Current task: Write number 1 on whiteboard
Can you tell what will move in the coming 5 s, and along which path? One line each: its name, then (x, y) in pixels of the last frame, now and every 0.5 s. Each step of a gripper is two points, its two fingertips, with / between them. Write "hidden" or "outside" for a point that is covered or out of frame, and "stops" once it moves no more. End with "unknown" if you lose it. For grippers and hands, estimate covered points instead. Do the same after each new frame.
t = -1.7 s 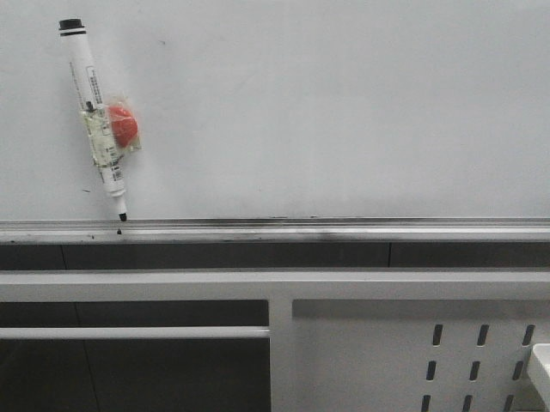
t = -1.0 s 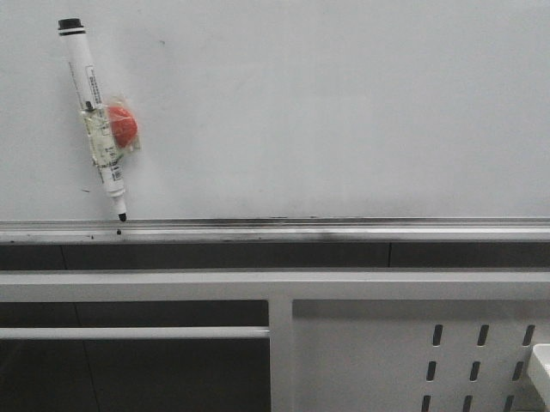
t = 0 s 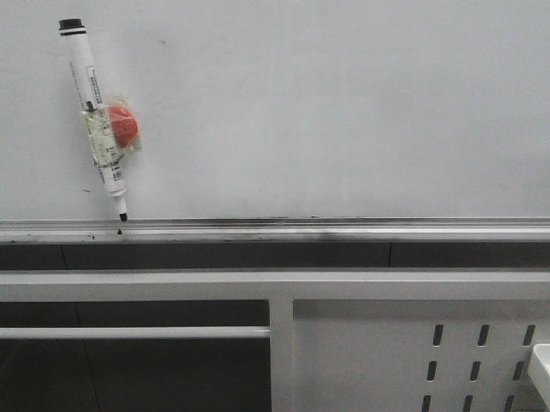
white marker with taped red magnet: (100, 118) (100, 118) (100, 118) (100, 118) (100, 118) (99, 119) (141, 121) (210, 138) (224, 124) (226, 104) (236, 102)
left gripper: outside outside outside outside outside (141, 174)/(101, 167) (183, 196)/(156, 189) (204, 223)/(179, 191) (201, 205)/(178, 165) (198, 179)/(176, 137) (209, 178)/(190, 129)
right gripper: outside outside outside outside outside outside outside (468, 55)/(493, 70) (353, 68)/(378, 76) (234, 81)/(258, 82) (246, 81)/(269, 80)

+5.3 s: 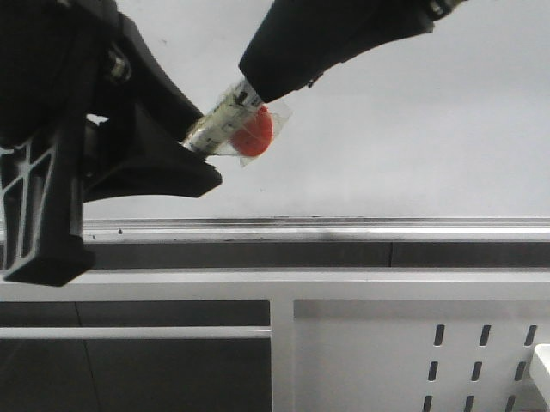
white marker with taped red magnet: (242, 104) (315, 85) (406, 41) (357, 20) (329, 20) (306, 140) (237, 168) (171, 114) (155, 76) (157, 60) (134, 43)
left gripper: (214, 180)/(199, 125) (107, 50)/(84, 21) outside outside outside outside outside (15, 103)/(0, 57) (103, 159)/(69, 99) (151, 182)/(109, 124) (141, 155)/(110, 124)
right gripper: (253, 83)/(275, 81) (326, 63)/(348, 62) (444, 22)/(460, 26) (387, 6)/(403, 7) (352, 8)/(368, 9) (319, 136)/(335, 131) (246, 159)/(266, 157) (177, 86)/(201, 85) (164, 35)/(192, 34) (167, 18)/(196, 16) (169, 9)/(195, 3)

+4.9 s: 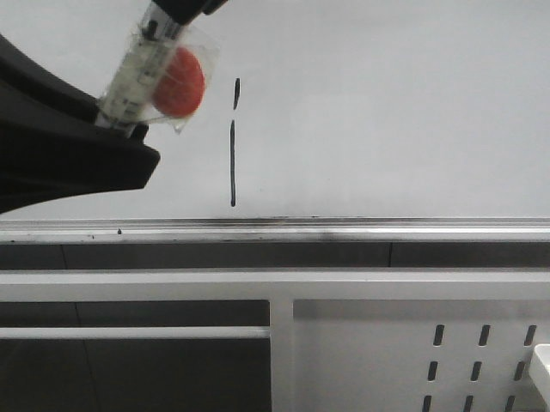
white marker with taped red magnet: (155, 48) (52, 24) (0, 56) (61, 70) (86, 75) (85, 86) (77, 102) (68, 106) (63, 104) stops
left gripper: (153, 163)/(125, 127) (93, 123)/(53, 112) (26, 131)/(0, 123) (98, 143)/(69, 136) (127, 147)/(97, 141) (125, 159)/(96, 152) (116, 174)/(87, 167) (108, 176)/(79, 170) (104, 172)/(75, 166) (111, 168)/(71, 161) (94, 176)/(49, 170)

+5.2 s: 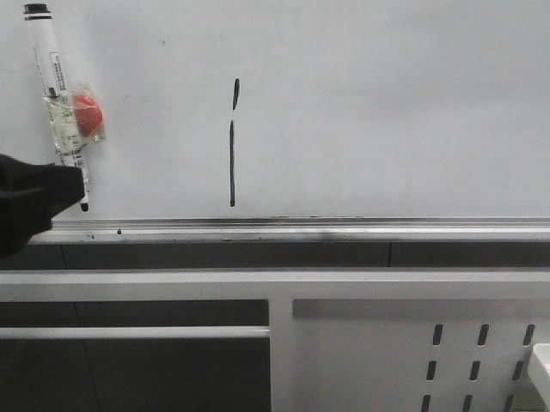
left gripper: (79, 182)/(36, 178) (108, 180)/(69, 174) (136, 177)/(102, 171) outside outside outside outside outside outside outside outside

